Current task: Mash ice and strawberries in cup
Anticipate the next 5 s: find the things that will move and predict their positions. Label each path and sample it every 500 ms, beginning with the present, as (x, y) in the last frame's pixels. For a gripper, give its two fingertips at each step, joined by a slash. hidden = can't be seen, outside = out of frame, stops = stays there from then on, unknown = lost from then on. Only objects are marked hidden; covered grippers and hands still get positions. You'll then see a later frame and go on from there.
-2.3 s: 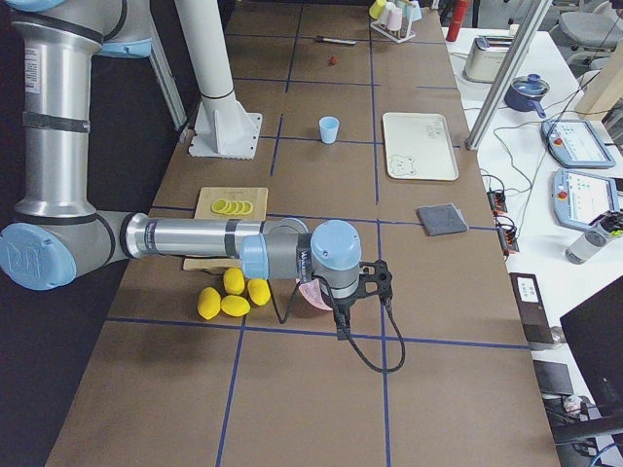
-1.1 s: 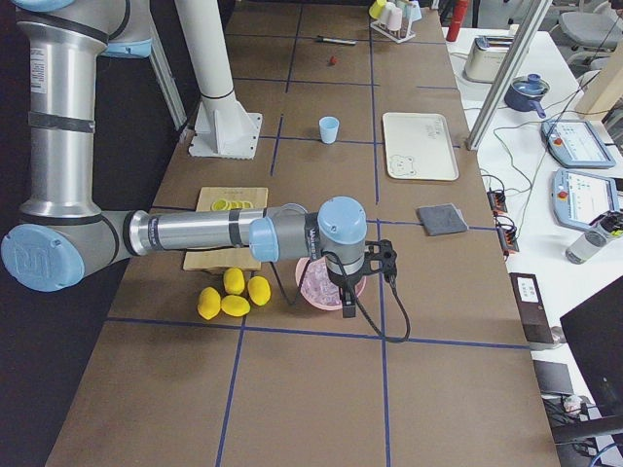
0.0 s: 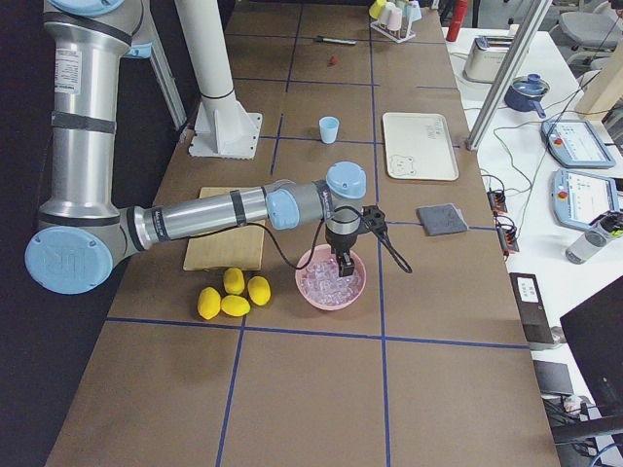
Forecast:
clear ice cube: (331, 291) (331, 291) (331, 291) (331, 291) (331, 291) (331, 291) (331, 291) (331, 291) (331, 285) (337, 259) (363, 196)
robot's right gripper: (335, 253)/(342, 275) (329, 262)/(337, 281) (324, 268)/(331, 284) (321, 275)/(328, 292) (319, 279)/(326, 295) (320, 277)/(327, 293) (320, 277)/(327, 293) (320, 279)/(326, 293) (322, 280)/(325, 286) (327, 256)/(329, 262) (358, 196)/(360, 202)

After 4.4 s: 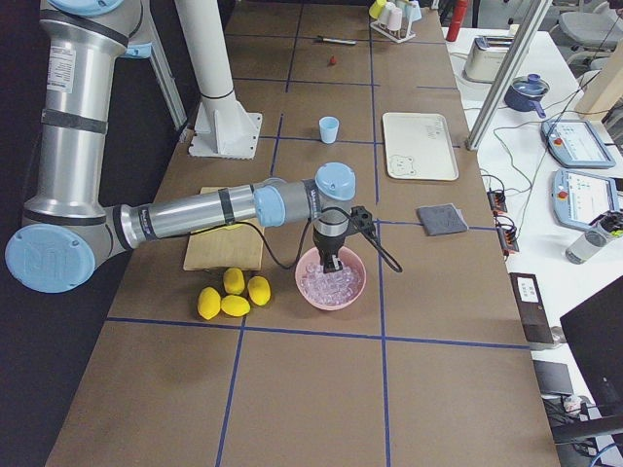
clear ice cube: (332, 272) (357, 209) (359, 168) (344, 143) (328, 118) (325, 114) (326, 116) (327, 119) hidden hidden hidden
robot's right gripper: (325, 264)/(327, 270) (351, 211)/(354, 217) (360, 144)/(362, 149) (332, 110)/(332, 114) (324, 105)/(323, 109) (327, 111)/(327, 114) (327, 114)/(327, 118) (327, 113)/(327, 117) (327, 106)/(327, 119) (329, 99)/(329, 113) (342, 99)/(341, 115)

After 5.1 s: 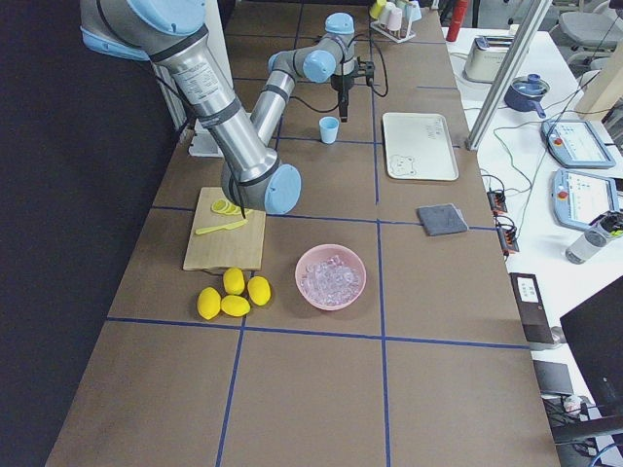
clear ice cube: (324, 282) (324, 282) (324, 282) (324, 282) (324, 282) (324, 282) (324, 282) (324, 282) (326, 272) (329, 257) (333, 238)
robot's right gripper: (344, 104)/(344, 121) (354, 157)/(360, 177) (340, 212)/(350, 235) (327, 244)/(337, 269) (322, 253)/(330, 275) (315, 260)/(323, 279) (313, 263)/(320, 281) (313, 265)/(319, 282) (315, 267)/(319, 279) (318, 265)/(321, 271) (328, 230)/(330, 236)

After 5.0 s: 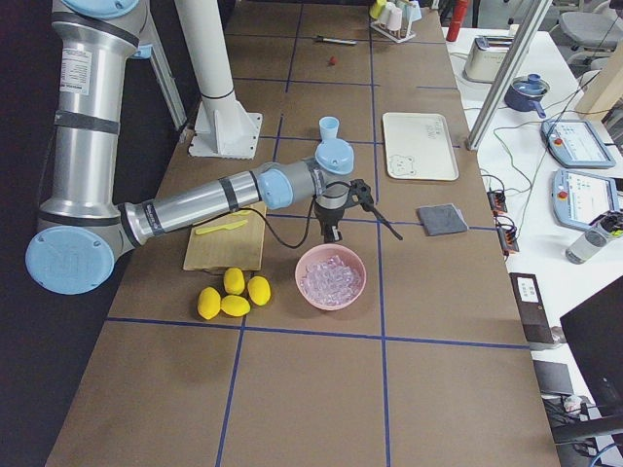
clear ice cube: (332, 242) (345, 180) (335, 148) (323, 125) (325, 124) (326, 123) hidden hidden hidden hidden hidden
robot's right gripper: (326, 233)/(328, 239) (344, 172)/(346, 178) (334, 128)/(334, 132) (324, 119)/(324, 123) (326, 117)/(326, 121) (326, 117)/(327, 121) (327, 108)/(327, 123) (336, 104)/(337, 120) (358, 127)/(360, 147) (346, 186)/(351, 210) (331, 229)/(339, 255)

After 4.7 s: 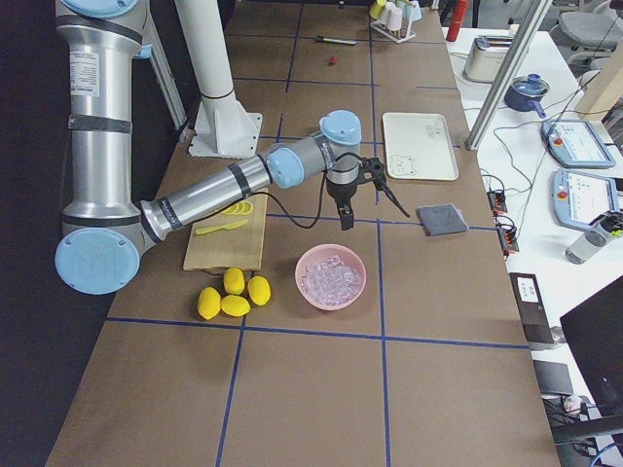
clear ice cube: (347, 286) (347, 286) (347, 286) (347, 286) (347, 286) (347, 286) (347, 286) (347, 286) (347, 286) (349, 270) (353, 249)
robot's right gripper: (339, 203)/(345, 229) (329, 239)/(337, 266) (330, 258)/(337, 285) (333, 264)/(339, 288) (335, 261)/(343, 284) (335, 260)/(345, 282) (334, 263)/(343, 284) (333, 265)/(342, 285) (333, 268)/(340, 286) (334, 272)/(338, 281) (338, 262)/(341, 268)

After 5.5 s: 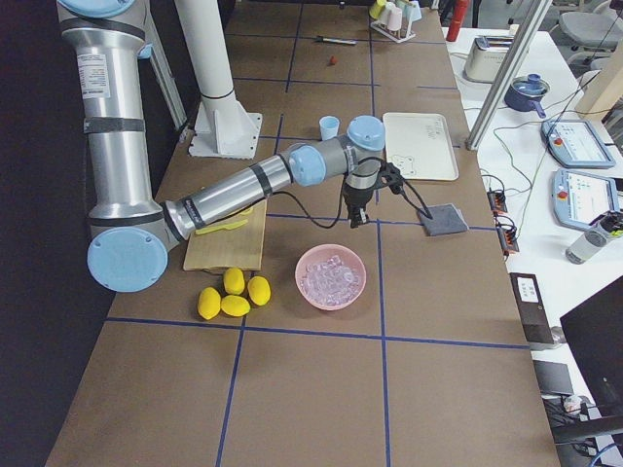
clear ice cube: (357, 227) (345, 170) (335, 129) (331, 123) hidden hidden hidden hidden hidden hidden hidden
robot's left gripper: (344, 1)/(342, 10) (344, 2)/(342, 10) (343, 3)/(342, 11) (343, 3)/(342, 12) (344, 3)/(342, 12) (344, 3)/(342, 12) (344, 3)/(342, 11) (344, 4)/(342, 13) (342, 19)/(341, 28) (341, 41)/(341, 49) (338, 51)/(337, 59)
robot's right gripper: (352, 218)/(354, 224) (348, 152)/(350, 157) (334, 119)/(334, 123) (330, 117)/(330, 120) (329, 116)/(329, 119) (330, 114)/(329, 119) (330, 109)/(329, 121) (331, 103)/(331, 119) (343, 95)/(342, 112) (348, 95)/(347, 113) (349, 98)/(348, 116)

